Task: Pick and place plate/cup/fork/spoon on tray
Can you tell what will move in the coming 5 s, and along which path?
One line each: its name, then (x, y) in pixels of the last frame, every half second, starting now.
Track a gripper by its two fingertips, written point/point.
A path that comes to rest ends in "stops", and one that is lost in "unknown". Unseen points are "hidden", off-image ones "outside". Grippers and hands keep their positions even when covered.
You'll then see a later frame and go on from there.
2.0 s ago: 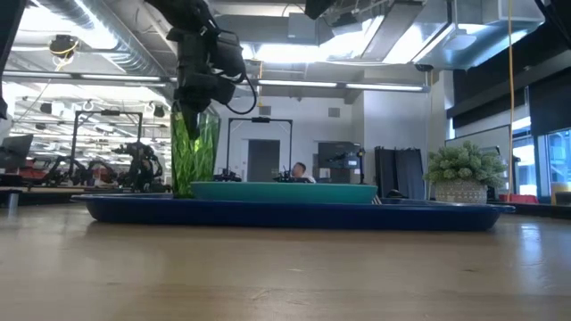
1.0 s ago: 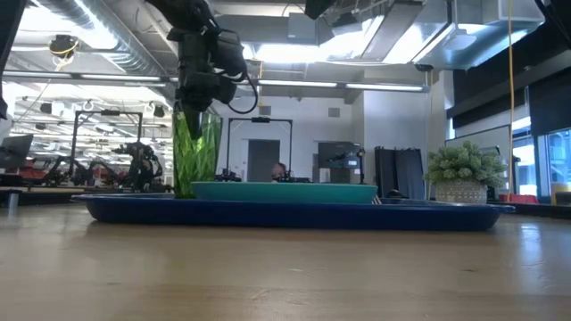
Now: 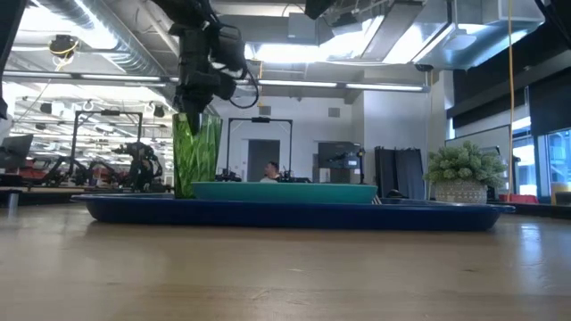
robot's left gripper: (194, 133)/(195, 132) (203, 96)/(204, 94) (180, 44)/(179, 39) (123, 77)/(123, 77) (130, 89)/(130, 89) (130, 89)/(130, 89) (129, 89)/(129, 89) (129, 88)/(129, 88) (147, 31)/(147, 31) outside outside
robot's right gripper: (308, 16)/(312, 19) (308, 15)/(312, 19) (323, 24)/(323, 24) (351, 58)/(350, 58) (361, 137)/(361, 137) (330, 189)/(330, 190) (317, 196)/(317, 196) (318, 169)/(318, 169) (314, 23)/(314, 24) outside (423, 6)/(423, 7)

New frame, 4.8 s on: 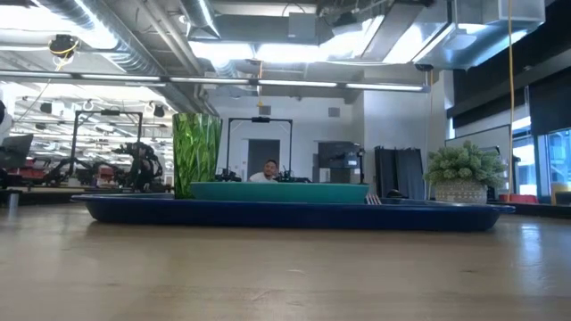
robot's left gripper: outside outside outside outside outside (141, 34)/(141, 34) (140, 73)/(140, 73) (139, 83)/(139, 83) stops
robot's right gripper: outside (444, 4)/(444, 4) outside (495, 10)/(494, 11) (483, 23)/(483, 23) (455, 62)/(454, 62) (452, 84)/(452, 84) (447, 107)/(446, 107) (445, 97)/(444, 97) stops

